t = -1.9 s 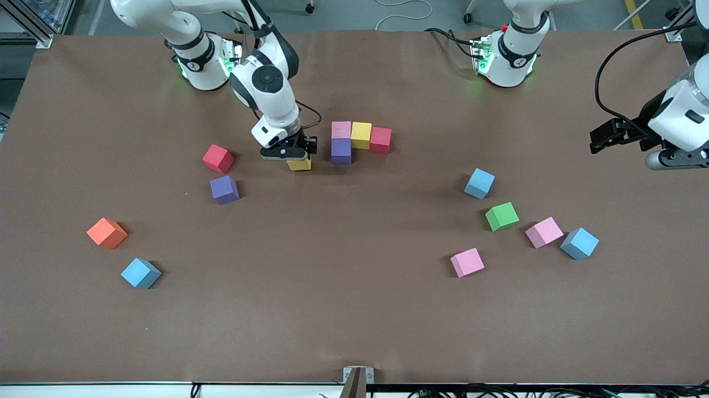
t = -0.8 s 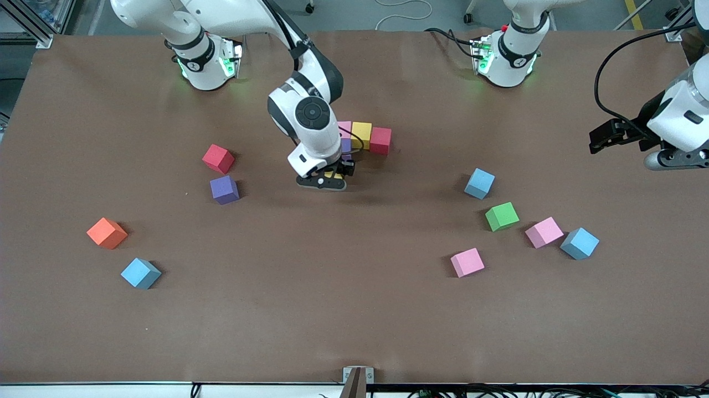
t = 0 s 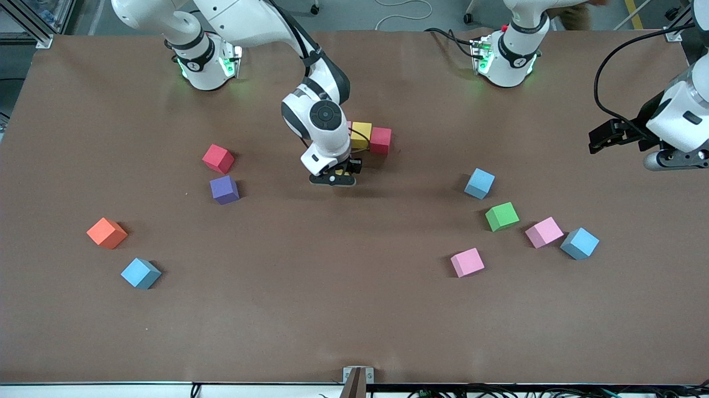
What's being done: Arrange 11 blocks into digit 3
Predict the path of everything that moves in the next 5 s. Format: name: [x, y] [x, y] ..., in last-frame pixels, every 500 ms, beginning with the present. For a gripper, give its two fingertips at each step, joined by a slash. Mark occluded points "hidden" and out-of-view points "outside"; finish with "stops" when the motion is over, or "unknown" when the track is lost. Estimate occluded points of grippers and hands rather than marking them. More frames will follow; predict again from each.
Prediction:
robot's left gripper: [593, 150]/[638, 147] [592, 150]/[637, 147] [592, 150]/[637, 147] [592, 150]/[637, 147] [591, 150]/[636, 147] [591, 150]/[636, 147] [591, 150]/[636, 147] [590, 150]/[635, 147] [589, 149]/[634, 146] [585, 170]/[628, 168] [550, 227]/[588, 225]
robot's right gripper: [331, 174]/[349, 175] [331, 173]/[349, 174] [332, 172]/[350, 173] [333, 171]/[351, 171] [333, 171]/[351, 171] [333, 170]/[350, 171] [332, 169]/[350, 170] [333, 169]/[349, 170] [327, 168]/[352, 169] [327, 168]/[354, 169] [314, 170]/[343, 175]

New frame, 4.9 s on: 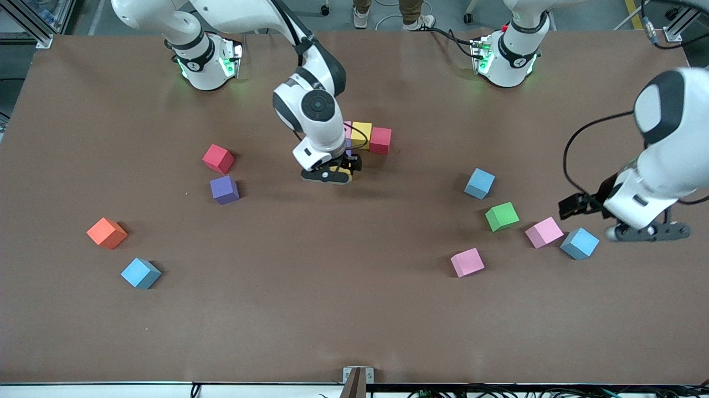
pink block: [468, 262] [468, 262] [468, 262] [467, 262] [460, 259] [429, 242] [401, 204] [382, 182] [371, 177] [365, 173] [362, 171]
purple block: [225, 189] [225, 189] [225, 189] [225, 189] [225, 189] [225, 189] [226, 189] [228, 190] [238, 191] [250, 192] [256, 193]
robot's left gripper: [562, 217]/[601, 216] [497, 251]/[530, 244] [478, 276]/[507, 266] [464, 277]/[490, 265] [453, 273]/[475, 264] [428, 257]/[441, 246] [406, 207]/[413, 191] [388, 189]/[386, 173] [376, 186]/[374, 171] [368, 180]/[367, 165] [364, 179]/[364, 165]
robot's right gripper: [322, 170]/[350, 172] [267, 174]/[297, 181] [199, 182]/[229, 181] [197, 186]/[225, 182] [206, 189]/[234, 184] [210, 189]/[236, 184] [211, 191]/[236, 186] [216, 191]/[233, 188] [225, 193]/[242, 190] [240, 190]/[257, 188] [245, 191]/[263, 189]

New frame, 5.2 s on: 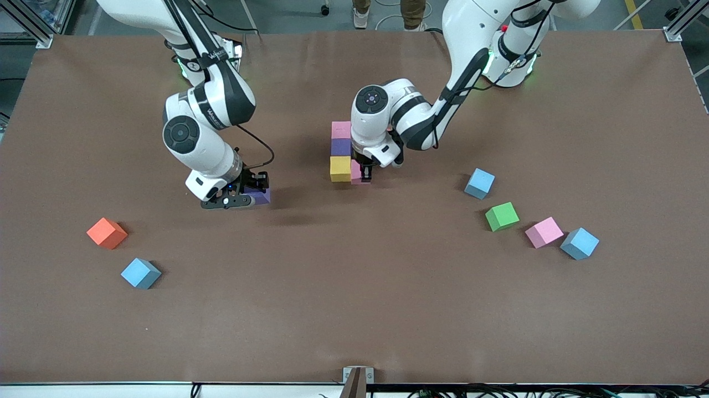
purple block: [258, 193] [264, 196] [266, 197] [266, 197] [266, 197] [267, 197] [270, 197] [273, 198] [287, 199] [303, 199] [318, 198]
robot's left gripper: [364, 179]/[364, 165] [364, 178]/[364, 164] [367, 174]/[367, 160] [365, 173]/[365, 159] [365, 173]/[365, 159] [364, 175]/[364, 161] [364, 176]/[364, 161] [364, 178]/[364, 159] [365, 178]/[365, 153] [371, 166]/[373, 140] [414, 191]/[421, 163]
robot's right gripper: [245, 192]/[263, 190] [252, 195]/[269, 194] [253, 196]/[270, 195] [253, 196]/[271, 195] [253, 196]/[271, 195] [254, 196]/[272, 195] [258, 196]/[275, 195] [259, 196]/[277, 196] [276, 196]/[293, 197] [290, 196]/[307, 197] [309, 195]/[325, 196]

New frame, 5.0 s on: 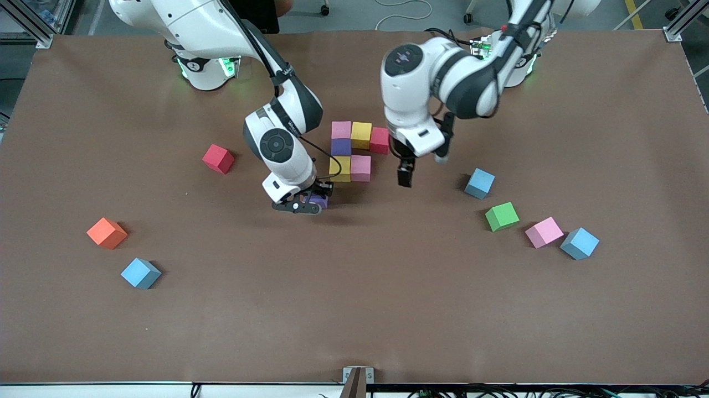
purple block: [317, 198] [329, 196] [337, 192] [339, 191] stops
green block: [502, 217] [502, 217] [502, 217] [502, 217] [502, 217] [502, 217] [502, 217] [501, 217] [499, 218] [463, 217] [428, 202]
robot's left gripper: [409, 187]/[415, 159] [469, 221]/[484, 193] [490, 238]/[513, 216] [497, 241]/[523, 224] [500, 238]/[528, 224] [495, 234]/[524, 224] [497, 230]/[525, 222] [493, 224]/[520, 217] [493, 225]/[510, 220] [461, 225]/[475, 215] [429, 211]/[436, 196]
robot's right gripper: [307, 195]/[324, 196] [319, 193]/[336, 194] [327, 190]/[344, 190] stops

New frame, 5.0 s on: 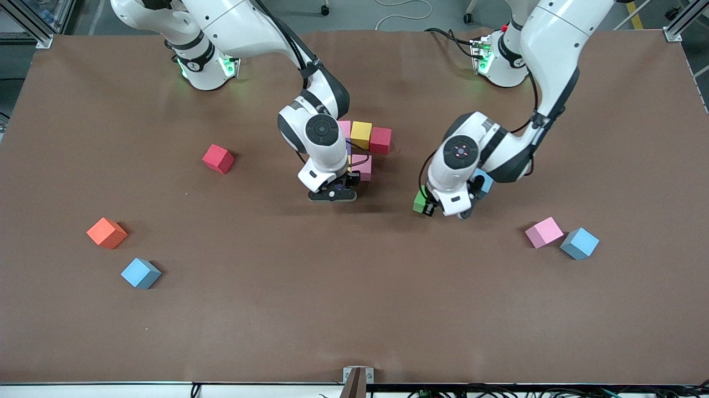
green block: [427, 201] [404, 190] [390, 182] [383, 172] [384, 171] stops
robot's left gripper: [428, 210]/[434, 195] [406, 198]/[407, 182] [396, 189]/[395, 174] [387, 180]/[388, 165] [389, 179]/[389, 164] [387, 177]/[387, 162] [384, 175]/[385, 160] [383, 177]/[383, 156] [379, 182]/[380, 156] [378, 179]/[379, 152] [394, 199]/[401, 169]
robot's right gripper: [330, 188]/[347, 188] [331, 188]/[347, 188] [327, 187]/[351, 187] [327, 190]/[356, 190] [296, 195]/[326, 199] [229, 183]/[256, 193] [203, 163]/[227, 176] [199, 156]/[222, 169] [189, 155]/[212, 166] [199, 155]/[222, 165] [203, 154]/[226, 163]

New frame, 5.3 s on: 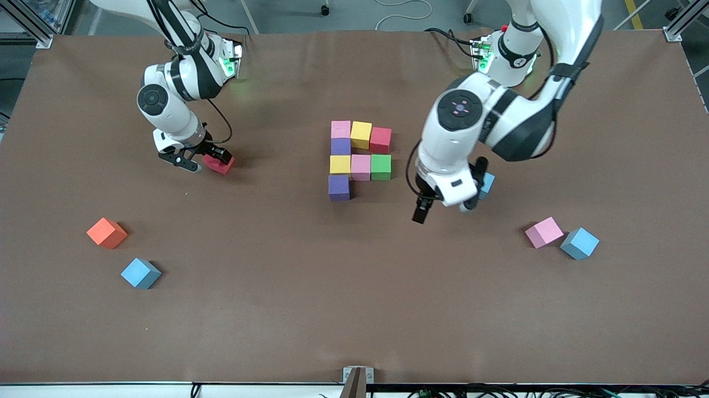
red block: [218, 159] [227, 162] [259, 171] [309, 186] [337, 201] [341, 208] stops
robot's left gripper: [419, 218]/[430, 188] [464, 238]/[485, 212] [501, 243]/[530, 226] [536, 238]/[569, 225] [566, 241]/[598, 230] [568, 242]/[598, 229] [565, 240]/[593, 225] [556, 241]/[583, 227] [549, 249]/[572, 233] [542, 247]/[566, 231] [539, 242]/[554, 233]
robot's right gripper: [206, 154]/[226, 162] [219, 158]/[233, 162] [247, 168]/[263, 169] [300, 183]/[317, 182] [331, 204]/[348, 201] [330, 210]/[347, 207] stops

